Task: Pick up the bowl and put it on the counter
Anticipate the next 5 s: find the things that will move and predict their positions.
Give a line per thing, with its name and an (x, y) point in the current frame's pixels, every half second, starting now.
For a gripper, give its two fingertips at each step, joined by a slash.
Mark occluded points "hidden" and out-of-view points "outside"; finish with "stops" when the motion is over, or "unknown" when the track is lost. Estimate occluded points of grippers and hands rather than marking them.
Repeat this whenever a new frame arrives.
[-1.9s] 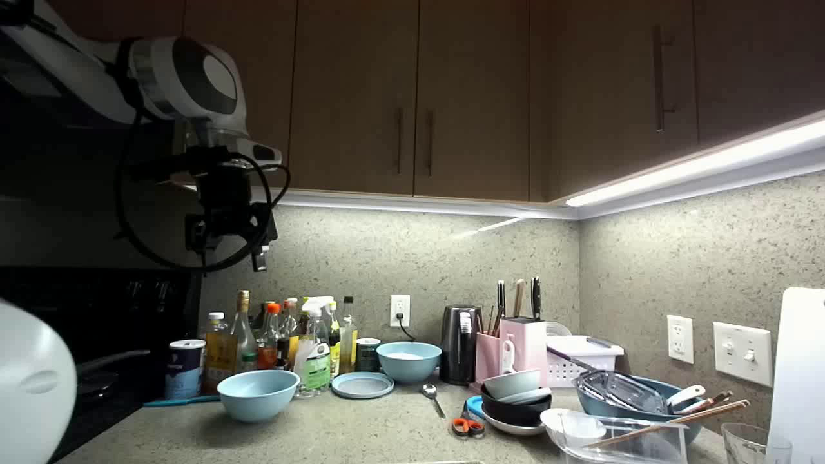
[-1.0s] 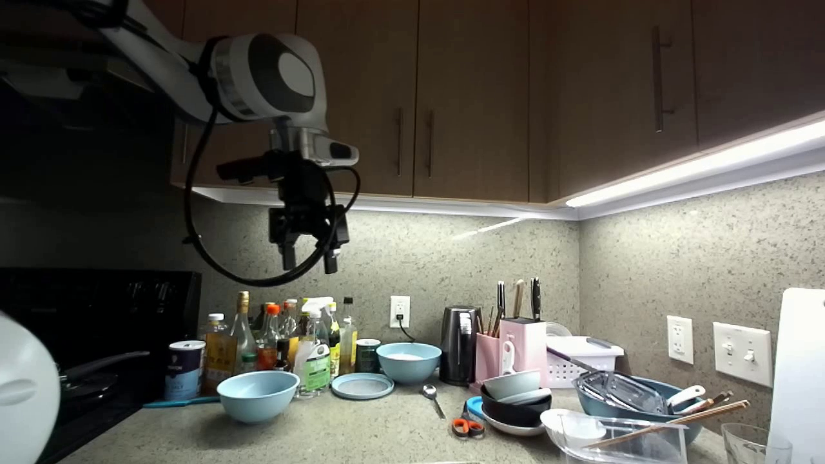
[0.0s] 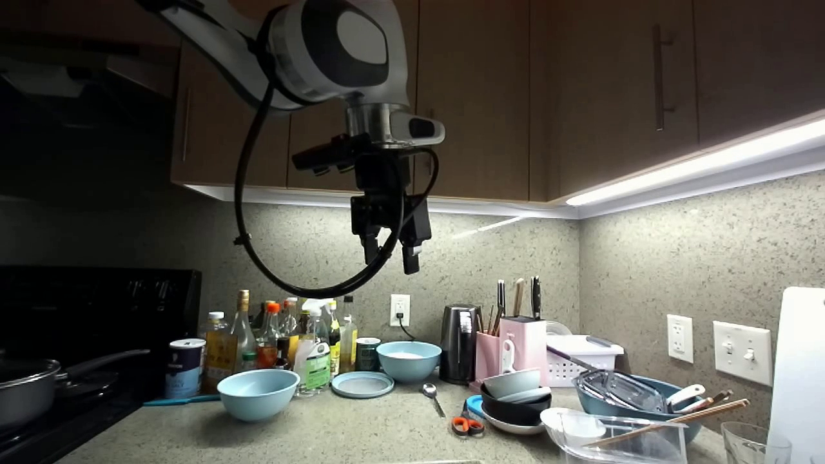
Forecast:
gripper: (410, 274)/(375, 266) (493, 306)/(438, 302) (545, 321)/(482, 317) (549, 322)/(484, 321) (588, 363)/(520, 365) (611, 376)/(552, 382) (619, 370)/(564, 381) (631, 385)/(583, 402) (625, 408)/(585, 423) (618, 422)/(580, 428) (616, 421)/(586, 426)

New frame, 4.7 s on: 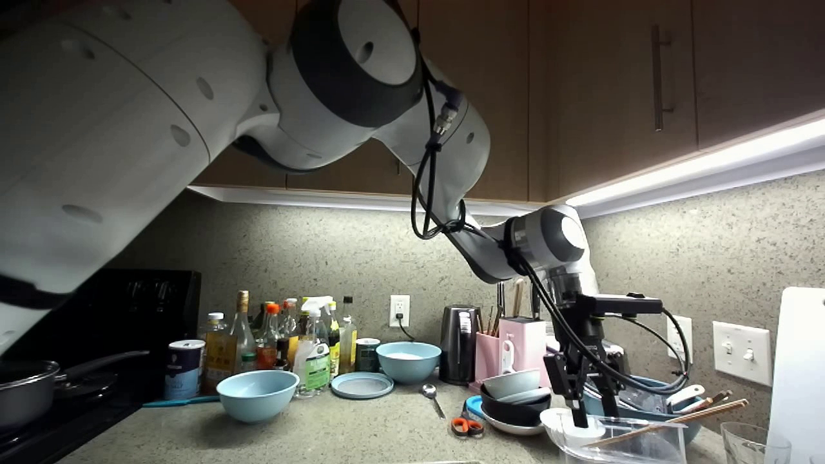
clear plastic container: (623, 441) (622, 441) (621, 441) (618, 441) (611, 440) (613, 432) (603, 388) (562, 342) (493, 334) (454, 331) (439, 322)
wooden chopsticks: (665, 425) (664, 425) (663, 424) (660, 424) (654, 422) (653, 412) (638, 368) (592, 323) (516, 317) (474, 315) (460, 308)
gripper: (614, 423)/(583, 428) (619, 419)/(583, 424) (619, 423)/(577, 429) (614, 443)/(585, 446) (604, 447)/(598, 448) (606, 439)/(603, 439) (605, 399)/(603, 400) (556, 346)/(554, 347) (488, 339)/(486, 340) (429, 342)/(426, 343) (425, 328)/(422, 329)

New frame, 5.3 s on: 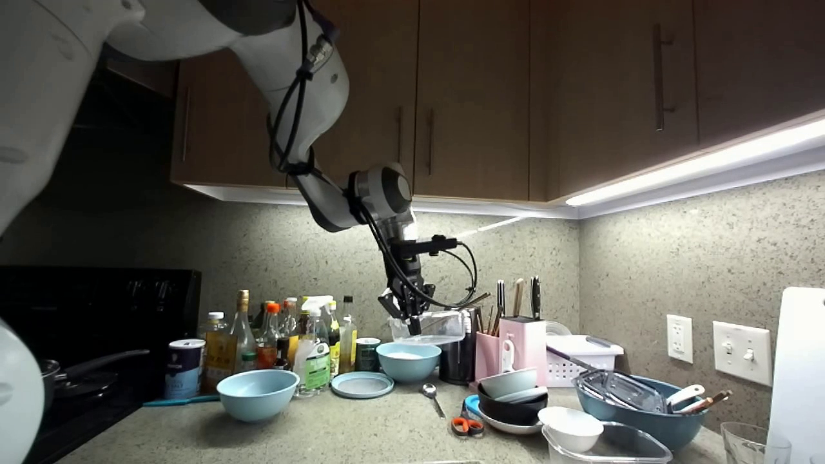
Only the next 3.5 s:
clear plastic container: (427, 327) (403, 354) (398, 373) (396, 389) (394, 405) (394, 415) stops
wooden chopsticks: (449, 313) (421, 341) (416, 362) (415, 378) (413, 394) (410, 407) stops
gripper: (417, 336)/(415, 336) (388, 366)/(386, 366) (391, 380)/(389, 381) (378, 405)/(375, 405) (375, 411)/(373, 412) (384, 434)/(369, 438) (392, 422)/(362, 432) (388, 382)/(358, 396)

